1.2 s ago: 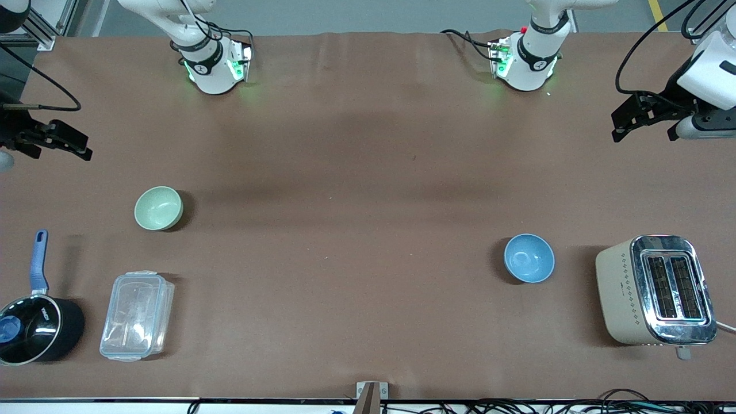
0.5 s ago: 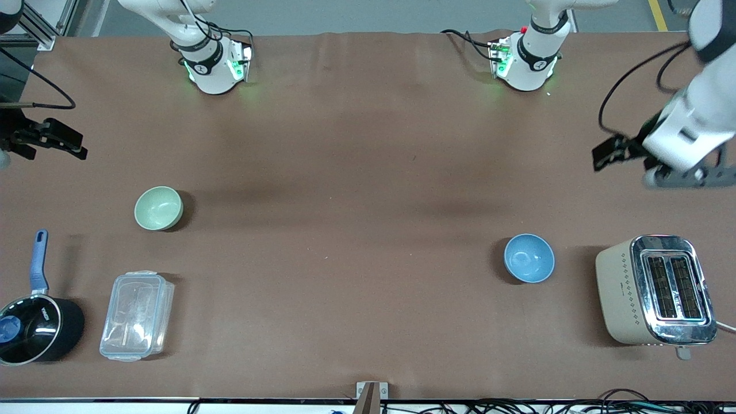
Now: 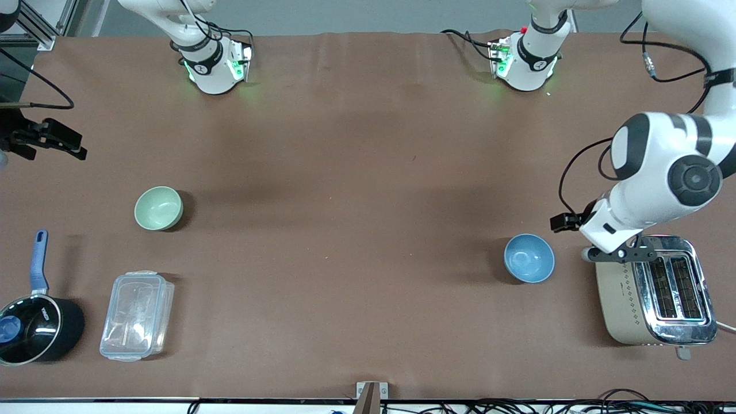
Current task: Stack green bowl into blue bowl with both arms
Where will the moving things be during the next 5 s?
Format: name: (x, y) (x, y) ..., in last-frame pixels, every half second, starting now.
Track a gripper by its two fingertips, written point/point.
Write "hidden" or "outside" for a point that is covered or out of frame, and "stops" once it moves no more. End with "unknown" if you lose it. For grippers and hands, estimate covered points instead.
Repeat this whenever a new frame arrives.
green bowl: (159, 208) (159, 208) (159, 208) (159, 208) (159, 208) (163, 208) (170, 208) (177, 208) (222, 205) (285, 201) (321, 206)
blue bowl: (529, 258) (529, 258) (526, 257) (458, 239) (391, 221) (362, 214) (356, 213) (350, 213) stops
robot's left gripper: (557, 229)/(594, 228) (544, 251)/(574, 251) (540, 258)/(550, 258) (509, 256)/(511, 256) (410, 220)/(412, 220) (369, 208)/(370, 208) (372, 231)/(390, 226) (506, 239)/(544, 229) (593, 191)/(641, 189) (640, 161)/(692, 160) (639, 156)/(691, 154)
robot's right gripper: (36, 156)/(83, 155) (39, 158)/(83, 159) (68, 179)/(105, 181) (87, 193)/(116, 194) (115, 209)/(139, 208) (129, 213)/(149, 210) (148, 208)/(151, 208) (159, 210)/(160, 210) (213, 200)/(214, 200) (272, 191)/(273, 192) (309, 197)/(311, 198)

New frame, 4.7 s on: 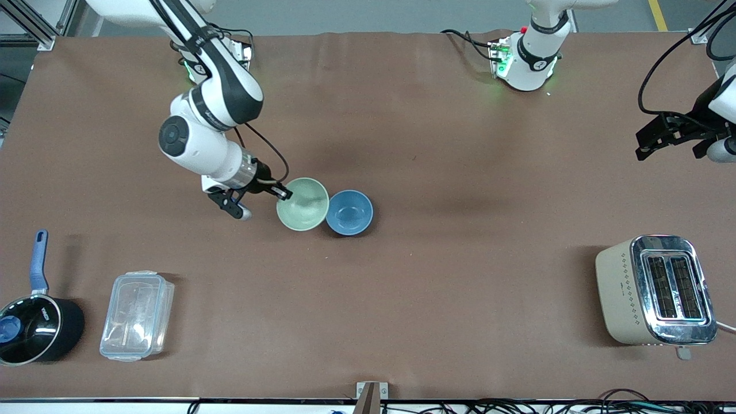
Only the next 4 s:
green bowl: (302, 204) (336, 207) (341, 214) (350, 208) stops
robot's right gripper: (289, 194)/(290, 195) (320, 197)/(321, 198) (324, 204)/(325, 205) (334, 198)/(335, 199) (333, 199)/(335, 200) (310, 207)/(327, 216) (231, 206)/(265, 219) (129, 192)/(170, 198) (46, 159)/(93, 162)

